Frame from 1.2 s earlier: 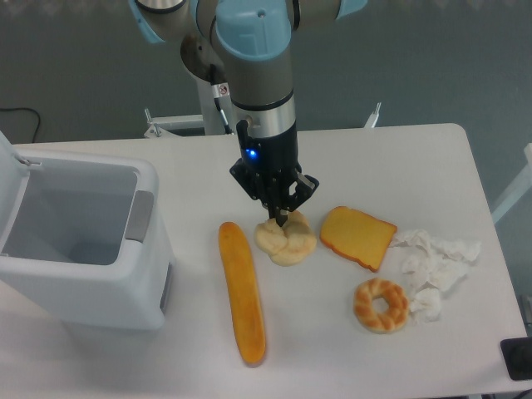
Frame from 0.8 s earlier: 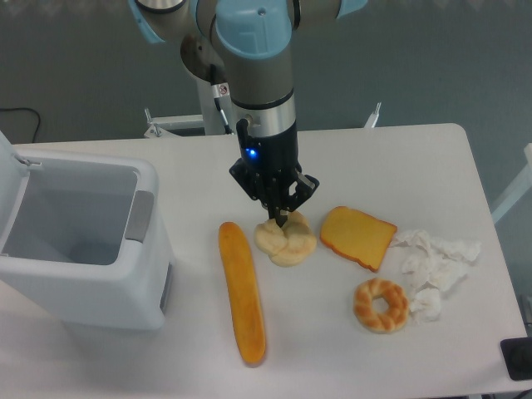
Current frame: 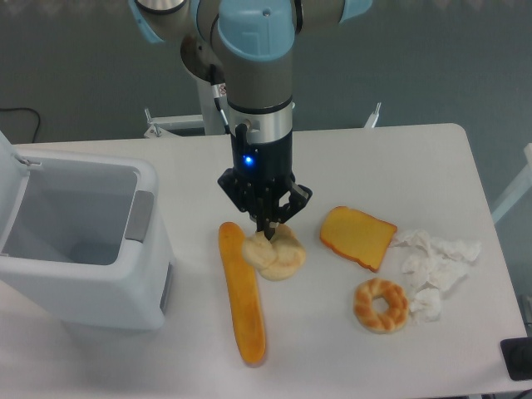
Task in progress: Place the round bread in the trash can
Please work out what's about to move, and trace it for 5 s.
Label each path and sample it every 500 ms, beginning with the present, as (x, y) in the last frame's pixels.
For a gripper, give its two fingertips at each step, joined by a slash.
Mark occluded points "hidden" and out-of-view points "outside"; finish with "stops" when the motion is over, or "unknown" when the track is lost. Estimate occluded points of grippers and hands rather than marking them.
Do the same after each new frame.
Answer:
round pale bread roll: (274, 252) (270, 246) (238, 231) (164, 221) (72, 215) (48, 210) (48, 210) (52, 213) (61, 224) (93, 261) hidden
gripper: (268, 236)/(266, 235) (262, 232)/(261, 232) (234, 217)/(232, 217) (143, 204)/(141, 203) (67, 194)/(64, 193) (46, 190)/(44, 188) (46, 190)/(43, 188) (56, 194)/(51, 192) (64, 198)/(43, 187) (76, 199)/(34, 178) (126, 200)/(65, 176)

